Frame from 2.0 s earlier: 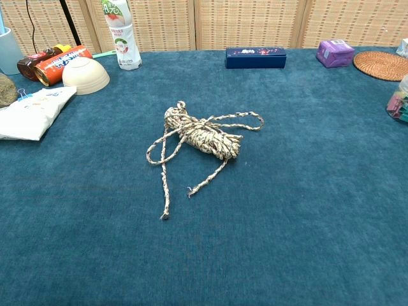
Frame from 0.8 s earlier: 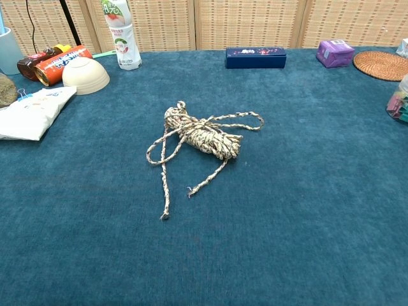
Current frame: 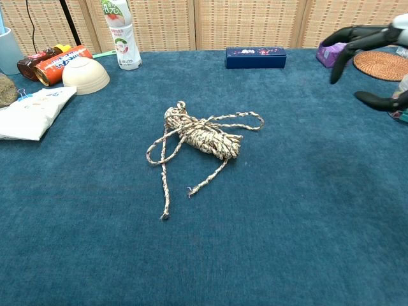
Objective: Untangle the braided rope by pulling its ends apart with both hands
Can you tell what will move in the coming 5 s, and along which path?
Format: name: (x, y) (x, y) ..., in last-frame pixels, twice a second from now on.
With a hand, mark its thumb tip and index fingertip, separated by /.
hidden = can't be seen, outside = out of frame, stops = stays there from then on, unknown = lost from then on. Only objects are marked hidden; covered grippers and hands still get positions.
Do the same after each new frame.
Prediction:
braided rope bundle: (201, 139) (201, 139) (201, 139) (201, 139) (201, 139) (201, 139) (200, 141) (201, 139) (203, 135) (206, 130) (205, 132)
right robot hand: (356, 94)/(333, 82) (279, 135)/(262, 124) (246, 150)/(235, 140) (225, 165)/(212, 151) (213, 173)/(201, 161) (211, 176)/(200, 164) (211, 181)/(200, 170) (212, 174)/(198, 163) (228, 158)/(214, 146) (248, 144)/(233, 134) (240, 160)/(224, 150)

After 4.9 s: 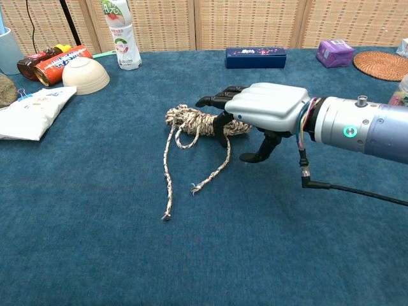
right robot hand: (241, 157)/(225, 147) (234, 171)/(219, 162) (229, 175)/(214, 166) (228, 180)/(215, 173) (227, 181)/(220, 176) (226, 182)/(222, 178) (225, 183)/(221, 180) (224, 183)/(220, 181) (224, 185)/(220, 182) (225, 177)/(221, 175) (233, 168)/(229, 165)

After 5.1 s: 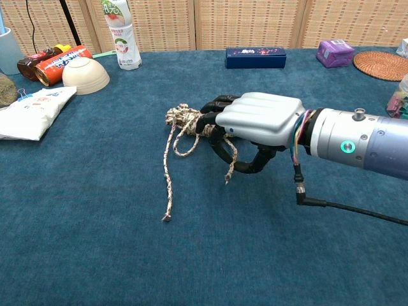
braided rope bundle: (207, 132) (207, 132) (208, 133) (208, 133) (208, 133) (209, 133) (211, 133) (214, 133) stops
left robot hand: outside (0, 110)/(16, 85) (49, 136)/(73, 115) (94, 154)/(113, 138) (122, 158)/(135, 149) (144, 161)/(155, 156) (157, 165)/(167, 161) (163, 167)/(173, 161) (168, 169)/(178, 164) (170, 168)/(174, 165) (171, 167)/(174, 166)
right robot hand: (235, 166)/(231, 163) (249, 159)/(245, 156) (264, 154)/(260, 150) (268, 154)/(265, 150) (270, 153)/(266, 149) (274, 151)/(270, 147) (278, 150)/(275, 146) (281, 150)/(277, 146) stops

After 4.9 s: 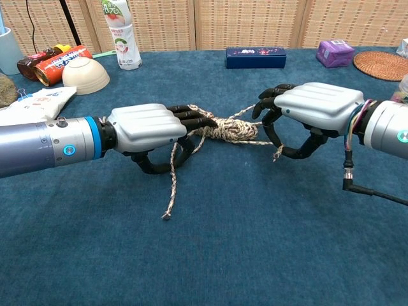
braided rope bundle: (217, 133) (217, 132) (215, 131) (215, 127) (214, 129) (217, 130) (218, 128) (205, 131) (179, 127) stops
left robot hand: (171, 168)/(175, 166) (169, 167)/(173, 165) (166, 159)/(170, 158) (135, 125)/(139, 123) (80, 88)/(85, 85) (27, 59)/(31, 55) (0, 44)/(2, 40) (0, 33)/(0, 30) outside outside outside
right robot hand: (283, 150)/(279, 147) (284, 150)/(280, 146) (284, 149)/(280, 145) (293, 136)/(289, 132) (313, 120)/(309, 116) (338, 106)/(335, 102) (366, 97)/(362, 92) (388, 89)/(384, 84) (407, 81)/(404, 76) (407, 78)/(407, 73) (370, 79)/(362, 73)

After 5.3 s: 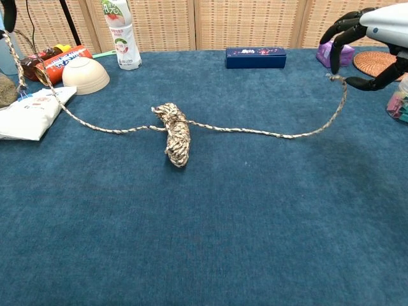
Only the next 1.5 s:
left robot hand: (1, 34)/(9, 31) (18, 59)/(10, 0) outside outside
right robot hand: (347, 80)/(335, 73) (365, 91)/(329, 22) (407, 70)/(390, 6) outside

